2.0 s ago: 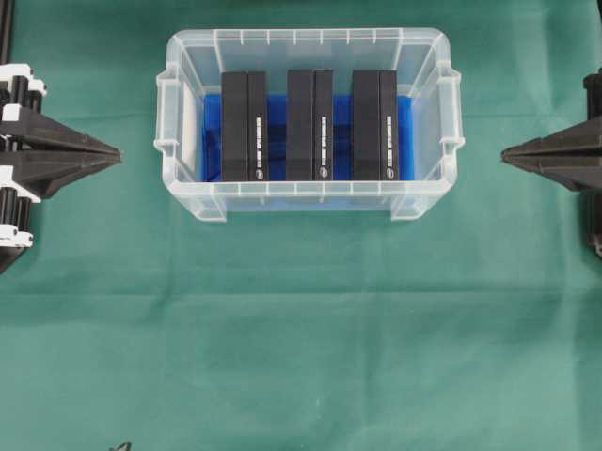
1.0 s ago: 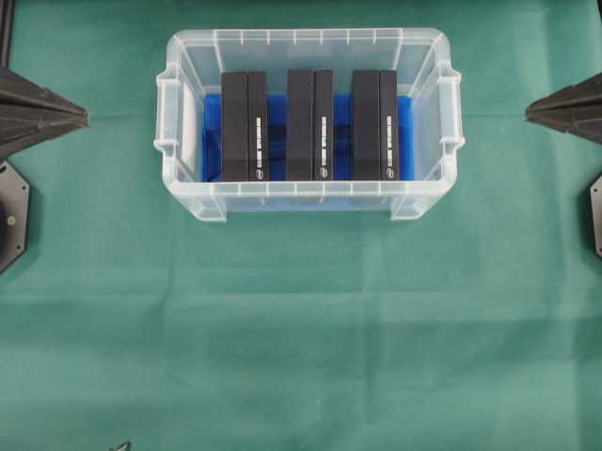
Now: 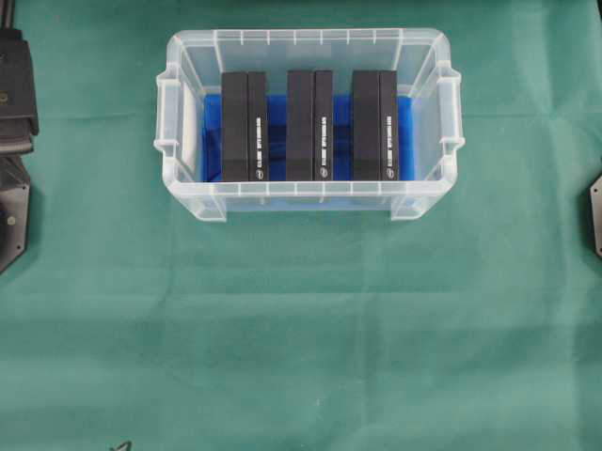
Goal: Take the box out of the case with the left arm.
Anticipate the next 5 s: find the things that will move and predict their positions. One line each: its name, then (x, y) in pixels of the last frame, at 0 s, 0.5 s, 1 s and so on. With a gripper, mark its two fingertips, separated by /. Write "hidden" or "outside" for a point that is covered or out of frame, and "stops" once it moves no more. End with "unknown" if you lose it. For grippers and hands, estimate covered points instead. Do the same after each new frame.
robot's left gripper: (21, 178)/(22, 185) (16, 178)/(20, 183) outside/(6, 175) (9, 99)/(15, 100) (10, 88)/(17, 89) outside/(63, 88) outside/(63, 87) (17, 88)/(92, 97) (125, 91)/(199, 100) (231, 97)/(305, 105) (294, 105)/(367, 116)

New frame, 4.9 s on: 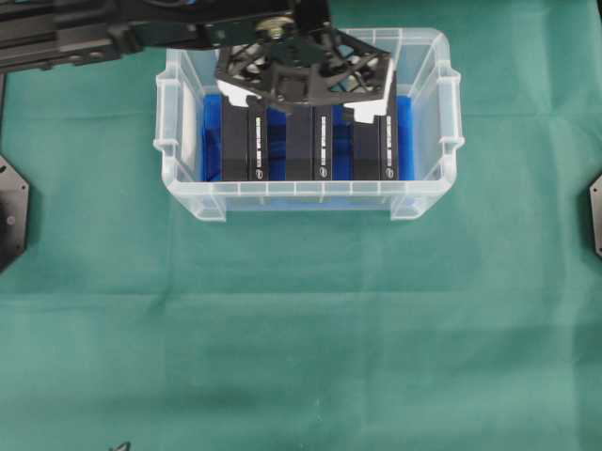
robot's left gripper: (288, 103)/(361, 114) (289, 109)/(362, 121) (288, 108)/(361, 120) (288, 107)/(360, 118) (285, 109)/(357, 121) (281, 119)/(349, 129) (280, 120)/(346, 127) (279, 126)/(343, 132) (279, 131)/(341, 136) (293, 134)/(338, 137) (289, 135)/(334, 138)

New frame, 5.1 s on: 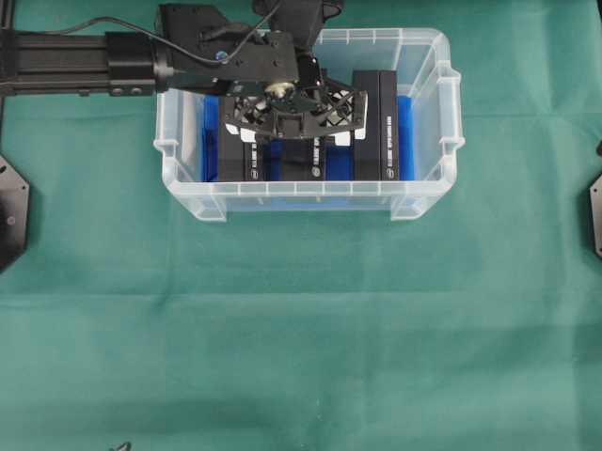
black RealSense box: (304, 127) (306, 115) (298, 92) (293, 88) (292, 89) (292, 90) (285, 100) (285, 191) (282, 245) (279, 279) (277, 282)
robot's left gripper: (284, 135)/(330, 139) (288, 108)/(339, 112) (275, 72)/(333, 73) (271, 70)/(331, 71) (269, 72)/(328, 73) (269, 73)/(327, 74) (263, 84)/(322, 85) (262, 186)/(322, 189) (251, 271)/(314, 273) (250, 277)/(313, 279) (247, 280)/(304, 281)

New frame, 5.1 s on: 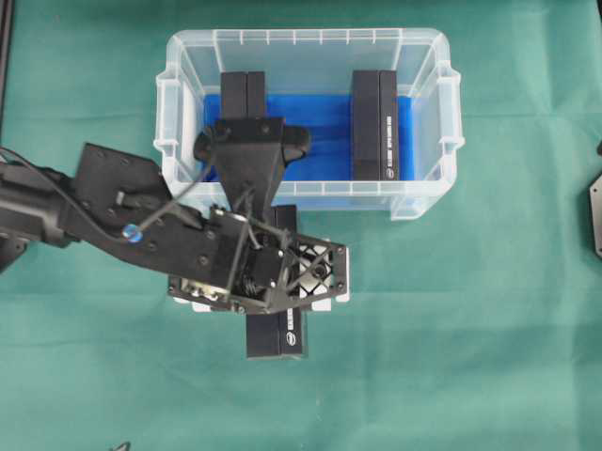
black RealSense box: (277, 283) (277, 290) (278, 297) (284, 299) (289, 302) stops
robot's left gripper: (250, 284)/(306, 284) (265, 307)/(313, 309) (261, 300)/(308, 304) (265, 301)/(312, 302) (258, 302)/(321, 306) (253, 298)/(319, 303) (256, 289)/(326, 297) (218, 288)/(289, 297) (107, 271)/(177, 280) (58, 269)/(128, 277) (43, 207)/(114, 214)

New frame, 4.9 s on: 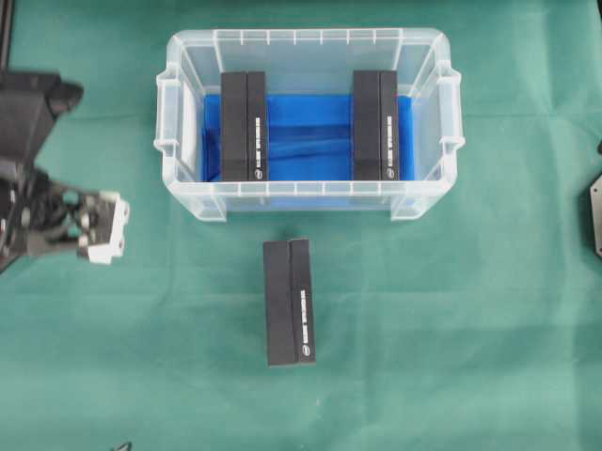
robot's left gripper: (45, 226)/(115, 234) (42, 134)/(111, 140) (40, 124)/(109, 129) (70, 121)/(138, 125) (161, 108)/(231, 114) (224, 117)/(295, 125) (214, 117)/(286, 126) (212, 119)/(283, 128) (211, 118)/(282, 127) (211, 113)/(282, 120) (211, 113)/(282, 121)

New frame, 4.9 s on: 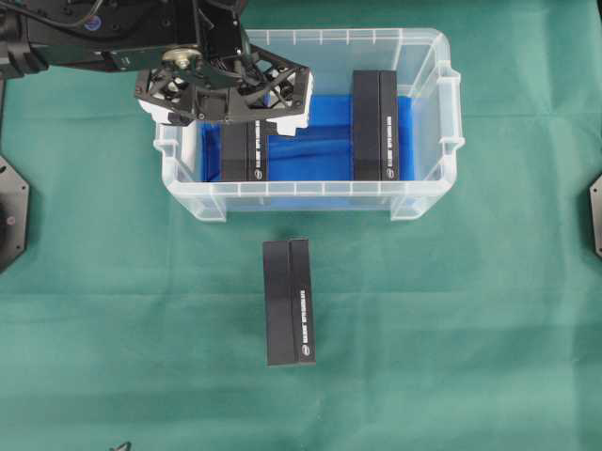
black RealSense box: (245, 129) (245, 129) (245, 129) (245, 129) (245, 129) (246, 129) (247, 122) (242, 112) (231, 97) (226, 90) (226, 90)
robot's left gripper: (212, 113)/(283, 121) (210, 123)/(278, 130) (213, 138)/(276, 142) (221, 137)/(283, 140) (230, 138)/(277, 139) (233, 139)/(280, 140) (228, 138)/(276, 140) (213, 109)/(267, 110) (196, 76)/(257, 76) (191, 69)/(252, 68) (191, 69)/(253, 68)

